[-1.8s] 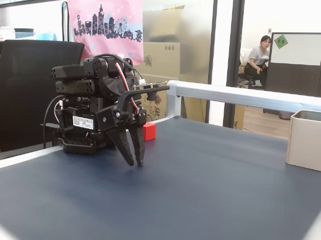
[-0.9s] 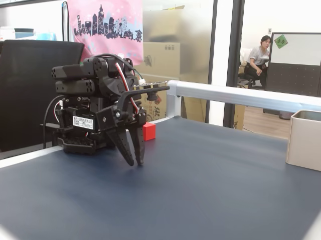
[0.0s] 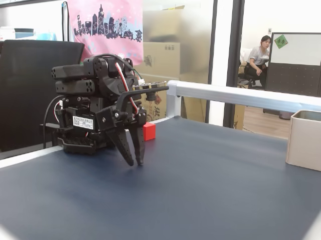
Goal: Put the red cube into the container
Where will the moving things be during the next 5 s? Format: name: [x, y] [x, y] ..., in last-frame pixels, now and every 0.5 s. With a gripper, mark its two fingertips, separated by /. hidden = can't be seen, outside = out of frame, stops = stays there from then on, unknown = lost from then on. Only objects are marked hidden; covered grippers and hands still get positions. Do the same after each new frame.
black gripper: [132, 165]/[140, 163] [147, 160]/[153, 158] [160, 128]/[165, 126] [173, 118]/[173, 116] [175, 110]/[171, 109] [168, 108]/[157, 105] [161, 111]/[145, 106] [155, 116]/[136, 108] [150, 124]/[130, 115] [149, 129]/[130, 119] [148, 131]/[130, 121]

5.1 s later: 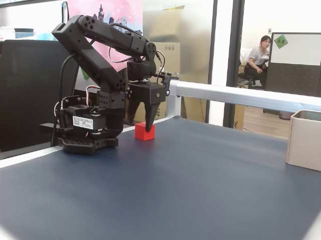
red cube: [144, 131] [145, 131] [166, 124] [216, 109] [265, 96] [298, 97] [310, 105] [311, 109] [313, 109] [315, 107] hidden
black gripper: [147, 131]/[130, 122] [150, 131]/[139, 125] [169, 124]/[160, 120] [217, 108]/[211, 105] [267, 95]/[260, 94] [300, 96]/[293, 94] [312, 104]/[304, 102] [313, 110]/[306, 107] [314, 110]/[307, 107] [317, 108]/[309, 104] [318, 107]/[308, 102]

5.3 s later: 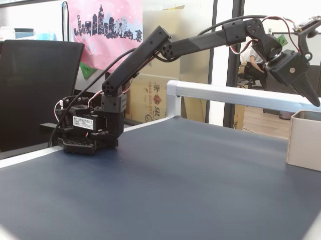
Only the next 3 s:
black gripper: [319, 106]/[308, 100] [319, 95]/[310, 90] [274, 91]/[273, 88] [193, 123]/[198, 121] [148, 158]/[154, 157] [134, 165]/[140, 163] [130, 166]/[135, 164]

